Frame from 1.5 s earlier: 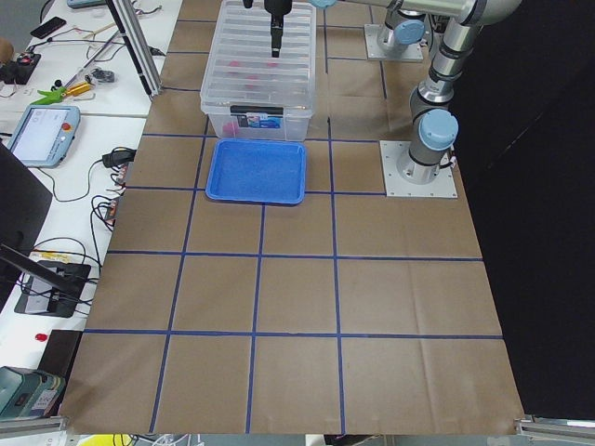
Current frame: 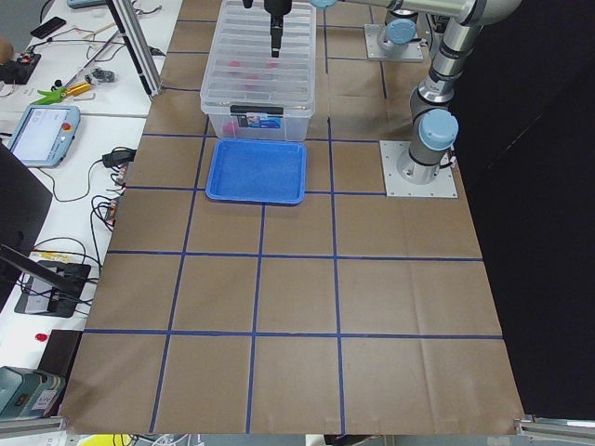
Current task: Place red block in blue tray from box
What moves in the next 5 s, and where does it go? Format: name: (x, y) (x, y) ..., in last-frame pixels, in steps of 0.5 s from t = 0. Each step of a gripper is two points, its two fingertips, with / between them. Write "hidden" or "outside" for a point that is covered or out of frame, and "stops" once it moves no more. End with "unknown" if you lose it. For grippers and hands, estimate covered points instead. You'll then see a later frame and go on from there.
clear plastic box lid: (263, 49) (263, 49) (263, 49) (263, 47) (263, 41) (264, 34) (265, 28) (266, 22) stops
robot's left gripper: (275, 57)/(276, 39) (275, 57)/(276, 39) (275, 57)/(276, 39) (275, 57)/(276, 39) (275, 57)/(276, 39) (275, 57)/(276, 39) (275, 57)/(276, 39) (275, 58)/(276, 39) (272, 59)/(276, 41) (272, 69)/(288, 54) (272, 83)/(294, 75)
robot's right gripper: outside outside (283, 9)/outside (284, 7)/outside (283, 4)/outside outside outside outside outside outside outside

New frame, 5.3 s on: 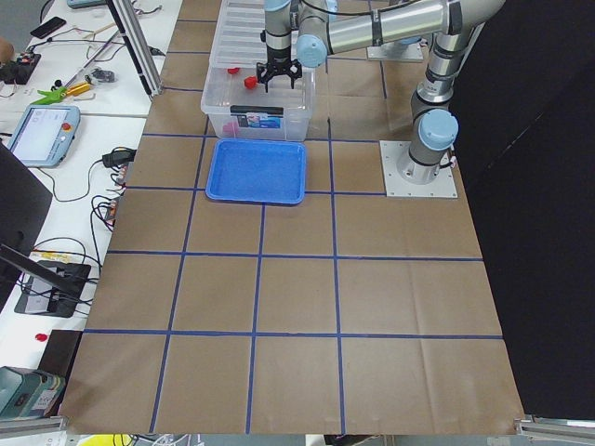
red block: hidden hidden hidden hidden hidden (269, 91) (268, 107) (268, 130) (268, 148) (269, 156) (269, 164)
robot's left gripper: (268, 91)/(292, 88) (260, 98)/(283, 98) (258, 109)/(280, 108) (256, 116)/(277, 115) (261, 118)/(271, 117) (263, 102)/(272, 101) (264, 100)/(274, 100) (261, 129)/(271, 128) (265, 157)/(274, 156) (265, 166)/(275, 166) (263, 163)/(275, 163)

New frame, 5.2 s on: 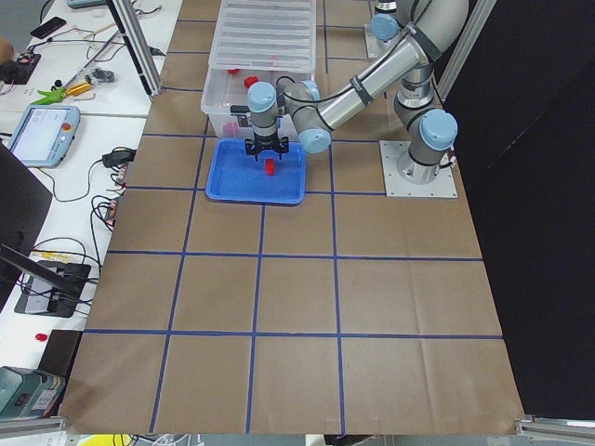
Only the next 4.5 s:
clear plastic box lid: (266, 21) (265, 25) (264, 29) (264, 35) (263, 41) (263, 47) stops
robot's left gripper: (259, 159)/(279, 157) (259, 131)/(284, 125) (272, 97)/(299, 88) (277, 77)/(302, 65) (276, 71)/(293, 53) (280, 66)/(285, 47) stops
robot's right gripper: outside outside outside outside (286, 0)/outside (285, 5)/outside (282, 5)/outside outside outside outside

